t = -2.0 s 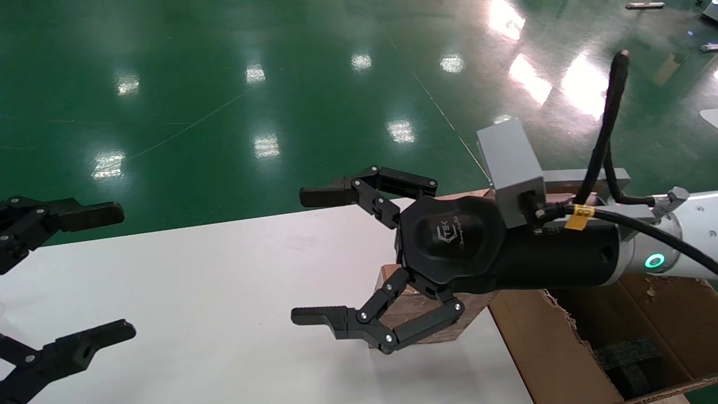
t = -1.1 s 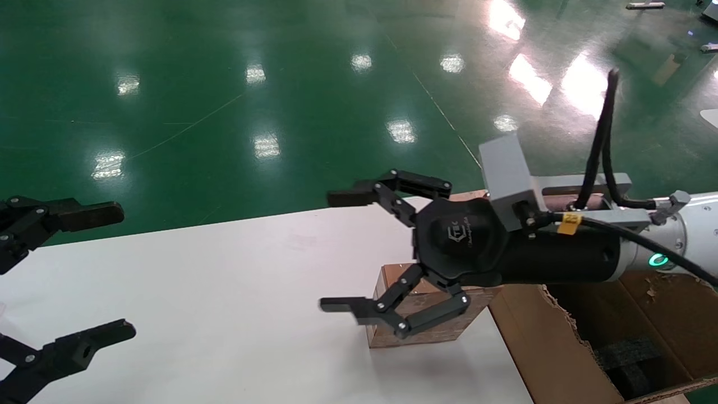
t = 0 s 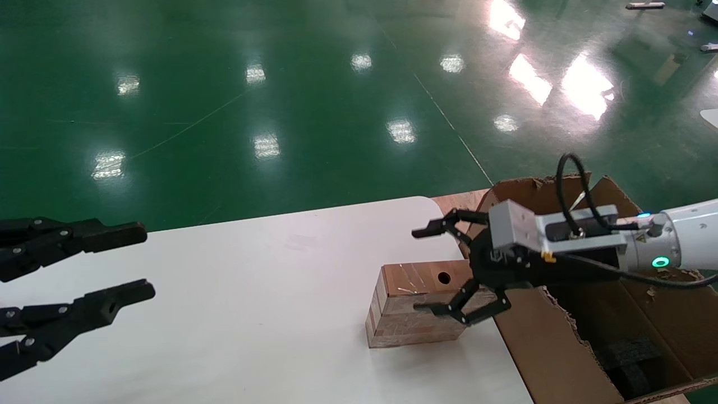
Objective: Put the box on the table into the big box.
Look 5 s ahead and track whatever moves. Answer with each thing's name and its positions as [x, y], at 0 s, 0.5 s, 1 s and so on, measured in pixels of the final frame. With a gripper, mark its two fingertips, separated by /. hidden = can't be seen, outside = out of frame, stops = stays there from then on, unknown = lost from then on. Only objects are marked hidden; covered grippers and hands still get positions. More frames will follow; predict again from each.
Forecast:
small brown cardboard box with a hole: [427, 303] [427, 303] [427, 303] [427, 303] [427, 303] [427, 303] [427, 303] [422, 294] [434, 241] [549, 122] [625, 191]
left gripper: [146, 233]/[153, 288] [150, 251]/[153, 266] [149, 255]/[151, 261] [149, 255]/[151, 261] [149, 255]/[151, 261] [149, 254]/[153, 264] [146, 238]/[152, 283] [135, 222]/[145, 308] [124, 214]/[135, 326] stops
right gripper: [412, 233]/[413, 306] [423, 244]/[425, 313] [426, 233]/[425, 300] [435, 242]/[434, 309] [431, 246]/[430, 310] [433, 244]/[432, 307] [430, 247]/[429, 303] [424, 244]/[419, 288] [451, 195]/[434, 232] [594, 69]/[558, 101] [661, 143]/[627, 162]

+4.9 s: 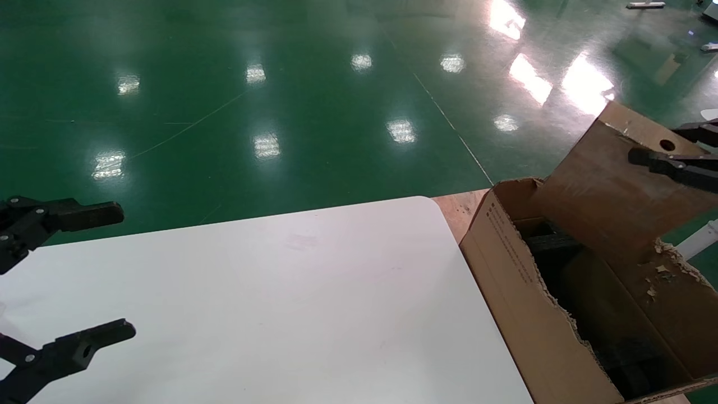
small brown cardboard box with a hole: [628, 184] [613, 220] [619, 243] [626, 253] [637, 246] [643, 259] [648, 273] [653, 282] [651, 285] [645, 282] [639, 281]
right gripper: [664, 134]/[629, 155] [647, 178]/[617, 193] [656, 206]/[627, 216] [665, 219]/[636, 227] [678, 211]/[646, 220] [688, 223]/[657, 231] [699, 234]/[669, 242] [706, 244]/[675, 252] [702, 248]/[673, 256] [687, 249]/[659, 256] [675, 249]/[647, 256]

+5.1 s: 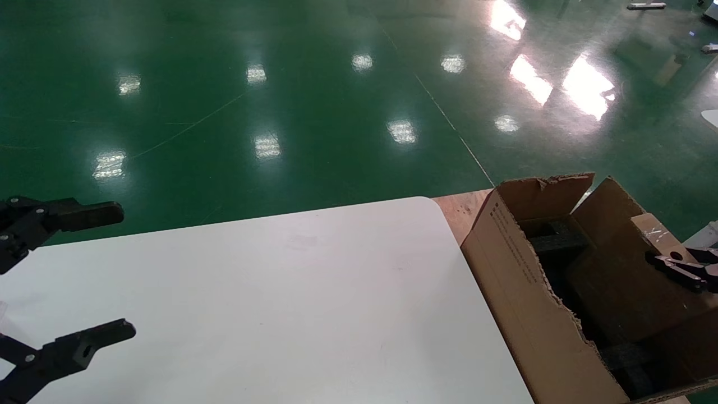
small brown cardboard box with a hole: [638, 281] [637, 281] [638, 290] [639, 298] [631, 298] [605, 308] [589, 313] stops
right gripper: [673, 249]/[645, 256] [670, 249]/[643, 256] [670, 260]/[643, 267] [669, 272]/[642, 279] [668, 272]/[638, 281] [676, 275]/[635, 288] [672, 260]/[625, 277] [620, 176]/[576, 205] [578, 73]/[532, 114] [564, 61]/[519, 105] [503, 50]/[466, 97]

